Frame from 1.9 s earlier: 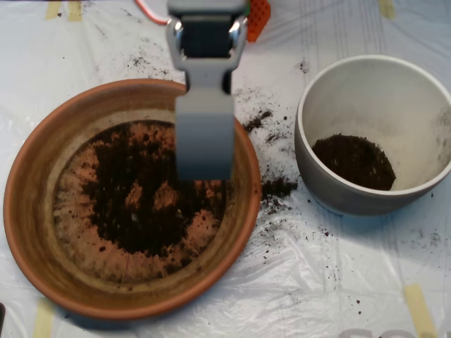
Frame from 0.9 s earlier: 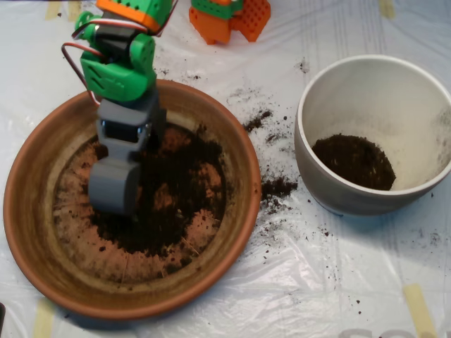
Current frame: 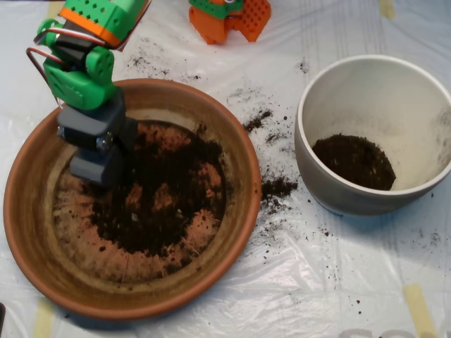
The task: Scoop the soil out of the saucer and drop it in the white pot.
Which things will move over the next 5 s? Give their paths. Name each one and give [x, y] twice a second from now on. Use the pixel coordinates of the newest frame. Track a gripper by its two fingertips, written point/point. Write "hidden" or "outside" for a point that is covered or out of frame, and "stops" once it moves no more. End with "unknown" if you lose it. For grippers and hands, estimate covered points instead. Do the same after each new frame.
gripper: [93, 179]/[96, 175] [127, 170]/[127, 170] [151, 152]/[151, 152] [266, 132]/[266, 132] [372, 85]/[372, 85] [398, 96]/[350, 83] [389, 98]/[341, 82] [233, 117]/[227, 92] [144, 144]/[161, 101] [145, 166]/[157, 108] [144, 188]/[153, 121]

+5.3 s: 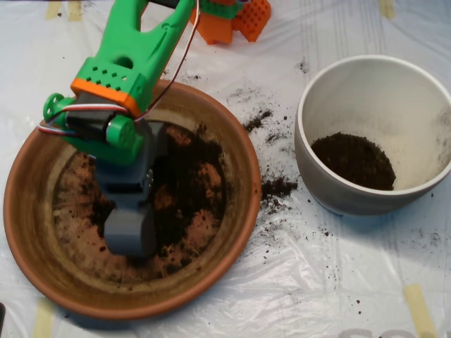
gripper: [142, 192]/[148, 125] [136, 195]/[140, 130] [151, 192]/[152, 135] [145, 196]/[145, 173] [149, 185]/[149, 183] [183, 153]/[183, 152] [259, 128]/[258, 127] [379, 109]/[374, 107] [375, 116]/[340, 97] [379, 114]/[339, 92] [324, 107]/[295, 88]

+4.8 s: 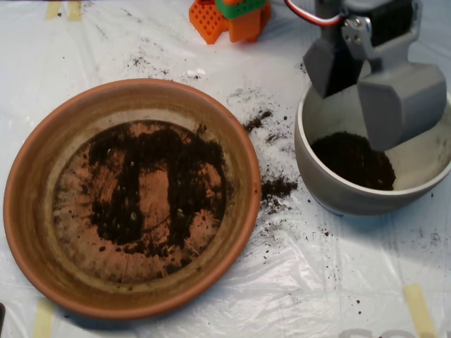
gripper: [366, 114]/[330, 93] [218, 121]/[211, 92] [167, 140]/[169, 111] [174, 160]/[168, 108] [175, 178]/[170, 120] [178, 185]/[173, 127] [175, 188]/[173, 158] [160, 173]/[159, 163] [170, 155]/[170, 155] [195, 118]/[195, 118] [318, 114]/[318, 114]

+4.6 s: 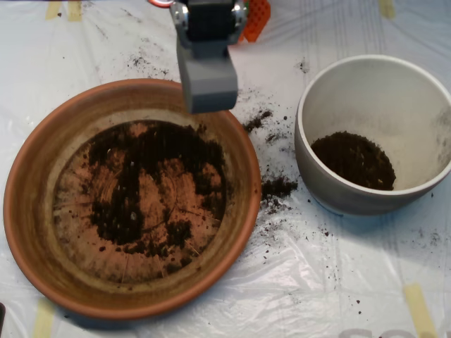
gripper: [214, 113]/[214, 113] [347, 111]/[347, 111] [380, 111]/[339, 91] [331, 103]/[300, 81] [171, 147]/[176, 111] [138, 159]/[153, 111] [126, 165]/[140, 121] [120, 174]/[129, 148] [129, 175]/[136, 123] [117, 187]/[126, 128] [113, 193]/[119, 134]

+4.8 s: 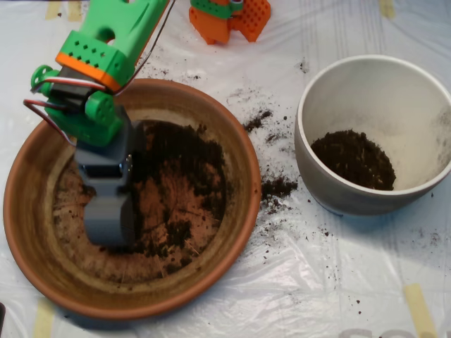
gripper: [118, 189]/[124, 128] [109, 196]/[114, 147] [116, 187]/[117, 175] [150, 167]/[150, 166] [174, 147]/[174, 147] [307, 94]/[306, 94] [363, 95]/[339, 86] [368, 92]/[322, 75] [280, 114]/[258, 87] [135, 144]/[146, 109] [150, 156]/[155, 119]

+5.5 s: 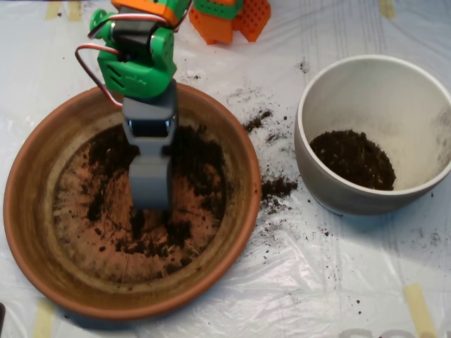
gripper: [155, 163]/[159, 110] [138, 178]/[146, 112] [141, 176]/[145, 119] [160, 160]/[157, 112] [159, 175]/[155, 145] [167, 162]/[160, 141] [180, 164]/[180, 164] [183, 162]/[183, 162] [223, 140]/[223, 140] [333, 101]/[333, 101] [368, 115]/[333, 100]

